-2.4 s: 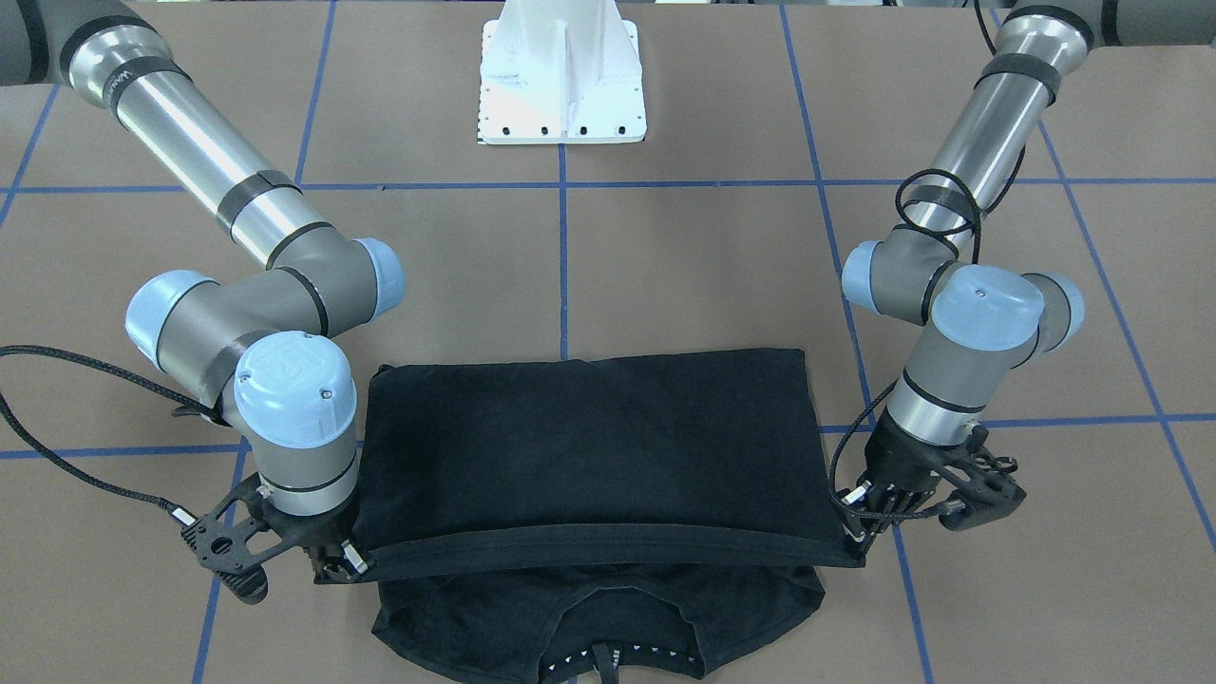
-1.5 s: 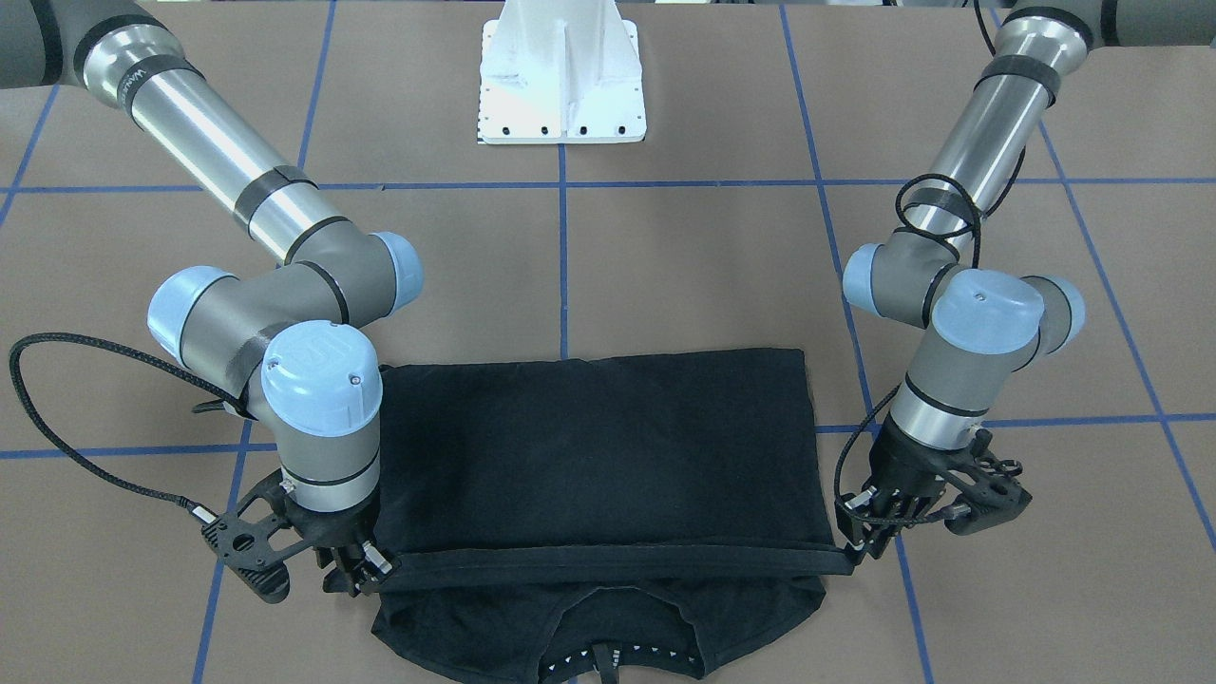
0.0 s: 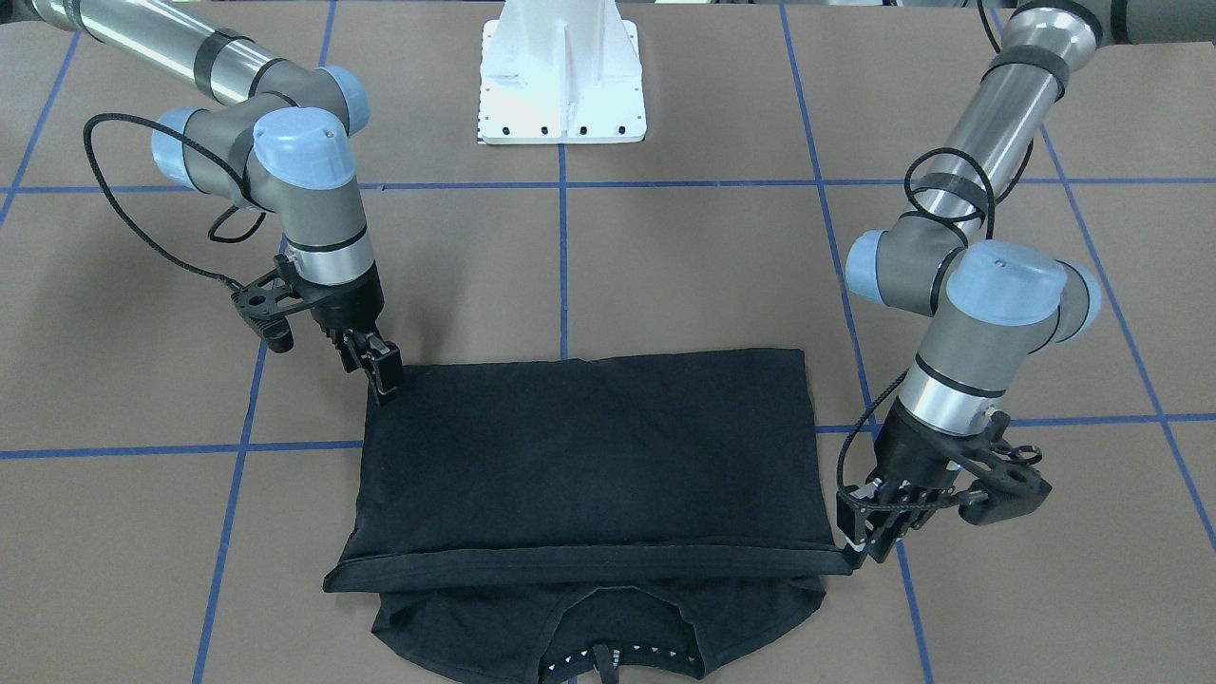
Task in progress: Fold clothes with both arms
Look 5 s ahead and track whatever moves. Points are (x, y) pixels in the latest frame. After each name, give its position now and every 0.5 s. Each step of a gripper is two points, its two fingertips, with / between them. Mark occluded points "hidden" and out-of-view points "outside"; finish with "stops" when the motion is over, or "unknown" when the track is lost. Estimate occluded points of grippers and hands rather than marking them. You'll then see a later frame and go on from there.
black T-shirt: (591, 507) (591, 507) (591, 507) (591, 505) (585, 494) (537, 414) (507, 365) (499, 352) (490, 339) stops
robot's left gripper: (872, 559)/(850, 564) (873, 558)/(851, 563) (872, 558)/(849, 564) (870, 558)/(847, 564) (867, 558)/(845, 563) (860, 553)/(838, 558) (830, 517)/(808, 519) (801, 421)/(776, 422) (754, 359)/(726, 364) (744, 339)/(717, 347) (748, 331)/(723, 341)
robot's right gripper: (386, 402)/(356, 372) (389, 400)/(359, 369) (389, 401)/(364, 375) (388, 389)/(388, 388) (387, 362)/(387, 362) (374, 238)/(373, 237) (398, 141)/(397, 141) (411, 149)/(381, 132) (422, 201)/(374, 171) (428, 239)/(381, 205) (426, 249)/(379, 214)

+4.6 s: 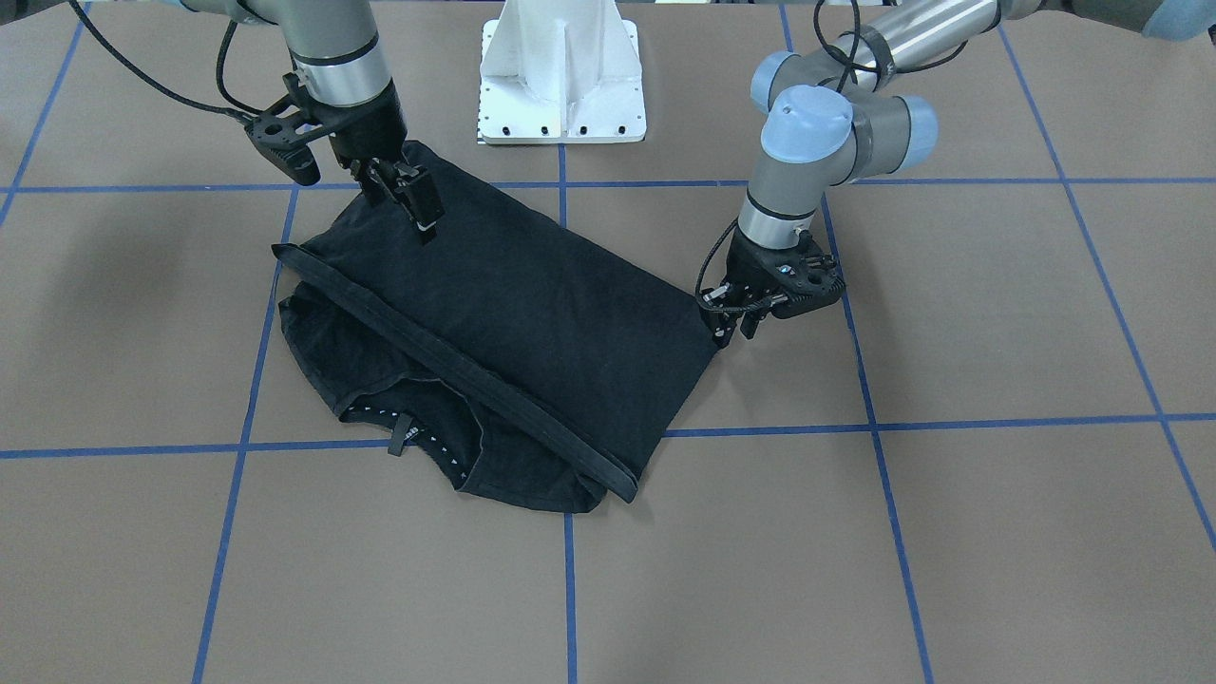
black T-shirt: (490, 338) (490, 338) (490, 338) (490, 338) (490, 338) (516, 368) (546, 403) (574, 435) stops
robot's left gripper: (744, 337)/(718, 345) (749, 331)/(723, 340) (746, 325)/(722, 335) (739, 325)/(724, 331) (732, 327)/(732, 327) (766, 359)/(766, 359) (799, 499)/(799, 499) (754, 620)/(754, 620) (743, 638)/(740, 639) (813, 616)/(762, 622) (861, 558)/(814, 561)
robot's right gripper: (427, 242)/(381, 208) (426, 249)/(379, 214) (426, 250)/(380, 214) (425, 250)/(380, 214) (425, 250)/(379, 215) (423, 252)/(377, 216) (420, 263)/(376, 228) (426, 267)/(382, 234) (460, 275)/(413, 248) (509, 235)/(452, 221) (519, 216)/(480, 219)

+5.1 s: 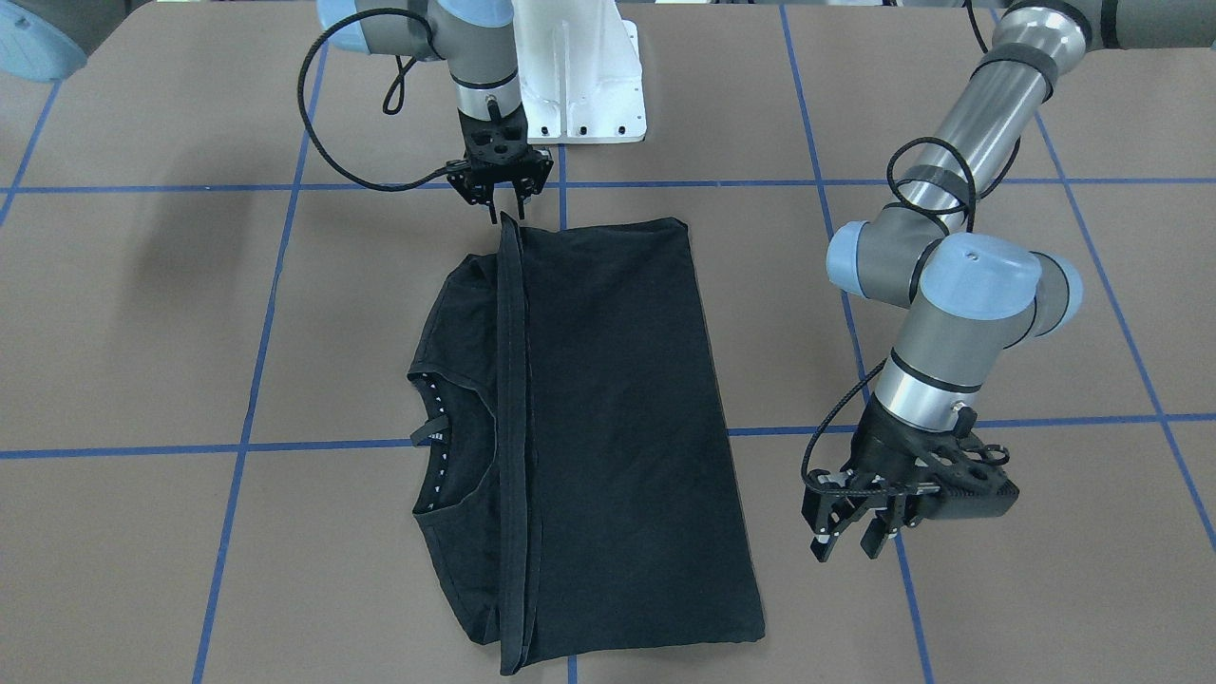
black T-shirt: (580, 441) (580, 441) (580, 441) (580, 441) (580, 441) (580, 441) (578, 438) (570, 425) (563, 413) stops
robot's right gripper: (522, 217)/(495, 222) (523, 220)/(505, 228) (519, 228)/(501, 235) (513, 231)/(511, 232) (525, 227)/(505, 235) (524, 228)/(503, 236) (512, 233)/(512, 234) (469, 227)/(469, 227) (457, 208)/(457, 208) (471, 211)/(445, 213) (497, 218)/(447, 206)

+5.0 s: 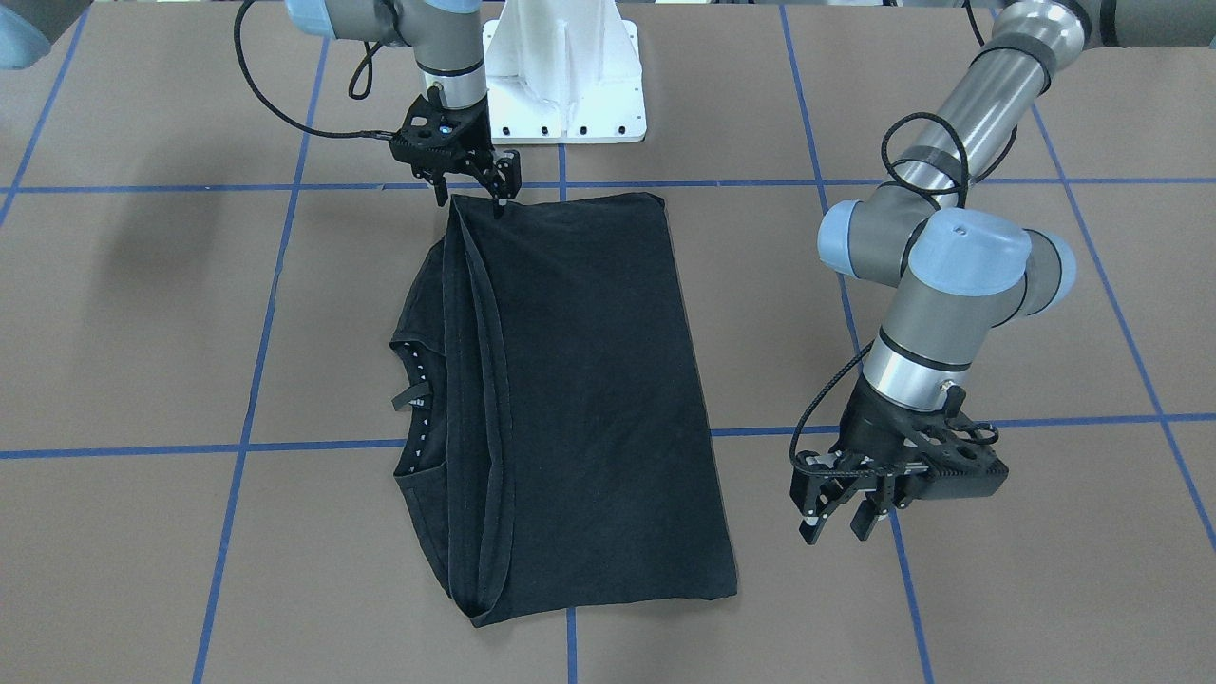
robot's left gripper: (855, 536)/(807, 539) (855, 536)/(807, 539) (852, 534)/(804, 537) (852, 533)/(803, 536) (851, 533)/(802, 536) (846, 520)/(798, 521) (773, 394)/(731, 392) (698, 260)/(664, 259) (669, 207)/(640, 208) (674, 197)/(648, 199) (670, 196)/(648, 197)
robot's right gripper: (497, 218)/(446, 206) (486, 232)/(446, 208) (479, 244)/(441, 218) (482, 255)/(447, 231) (471, 248)/(464, 243) (473, 238)/(470, 236) (472, 230)/(469, 228) stops

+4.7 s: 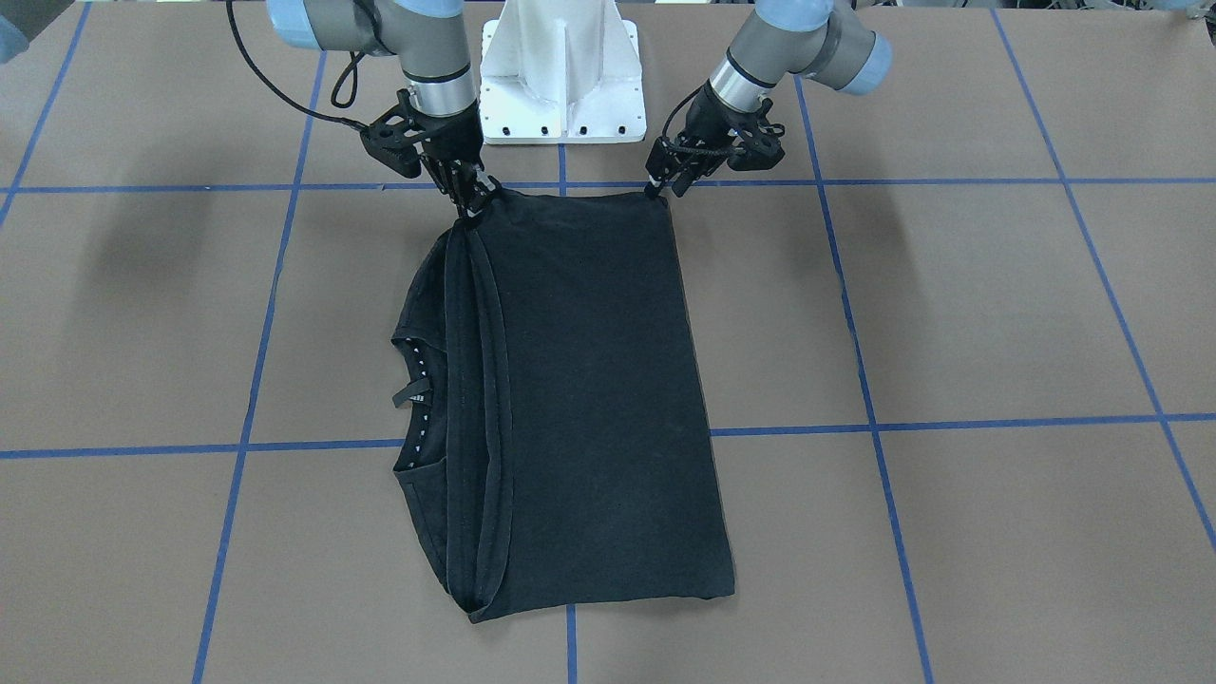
black T-shirt: (560, 408) (560, 408) (560, 408) (560, 408) (560, 408) (560, 406) (560, 377) (562, 367) (565, 394) (569, 422) (573, 442)
robot's left gripper: (672, 195)/(647, 197) (669, 195)/(648, 197) (664, 194)/(644, 195) (657, 193)/(639, 194) (649, 194)/(647, 194) (648, 185)/(648, 185) (660, 151)/(660, 151) (643, 99)/(643, 99) (648, 177)/(648, 177) (720, 340)/(720, 340) (756, 493)/(756, 493)
robot's right gripper: (473, 228)/(470, 226) (472, 228)/(470, 226) (472, 228)/(469, 226) (472, 229)/(469, 227) (471, 229)/(468, 227) (471, 229)/(469, 227) (468, 214)/(466, 212) (451, 188)/(448, 186) (446, 254)/(444, 252) (466, 382)/(464, 379) (486, 510)/(482, 505)

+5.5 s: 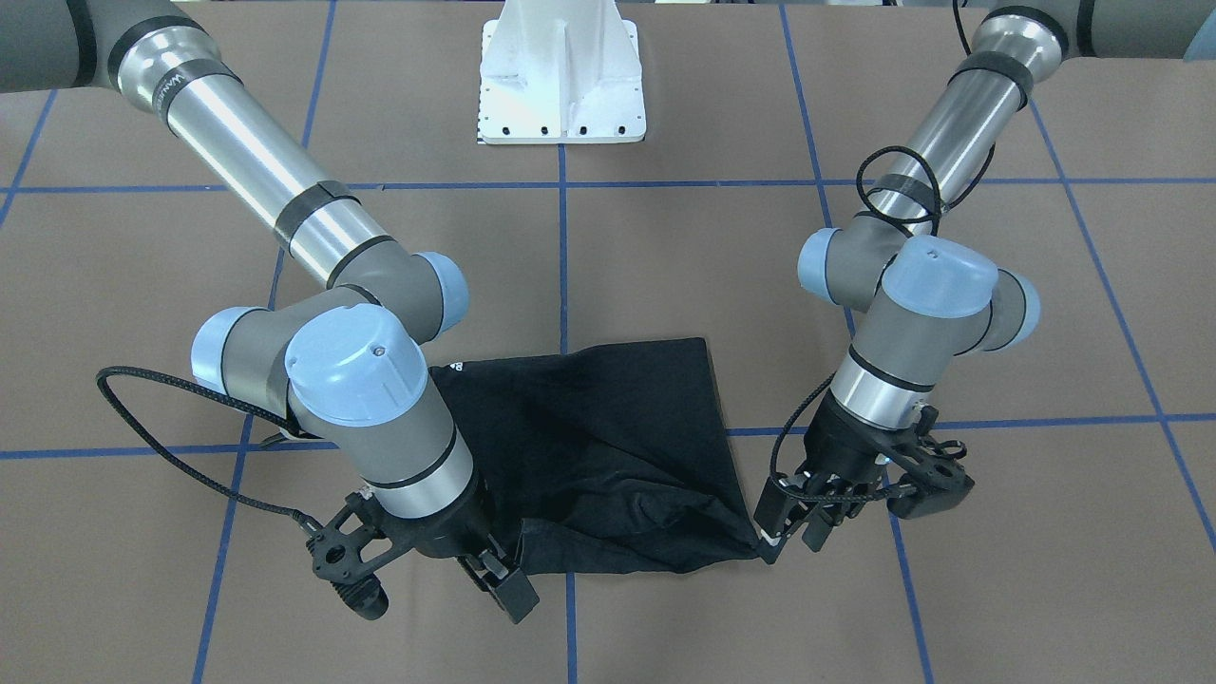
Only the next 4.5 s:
black T-shirt: (580, 458) (580, 458) (580, 458) (579, 462) (578, 470) (580, 477) stops
robot's left gripper: (805, 547)/(765, 557) (836, 516)/(774, 521) (907, 466)/(842, 461) (968, 427)/(898, 419) (974, 414)/(904, 406) (976, 411)/(906, 403) (976, 410)/(907, 402) (974, 410)/(904, 403) (997, 410)/(920, 394) (1127, 385)/(1042, 359)
robot's right gripper: (519, 611)/(473, 563) (553, 546)/(502, 506) (601, 479)/(583, 473) (625, 460)/(625, 460) (609, 516)/(609, 516) (575, 573)/(575, 573) (569, 574)/(569, 574) (469, 566)/(469, 566) (213, 560)/(212, 560) outside

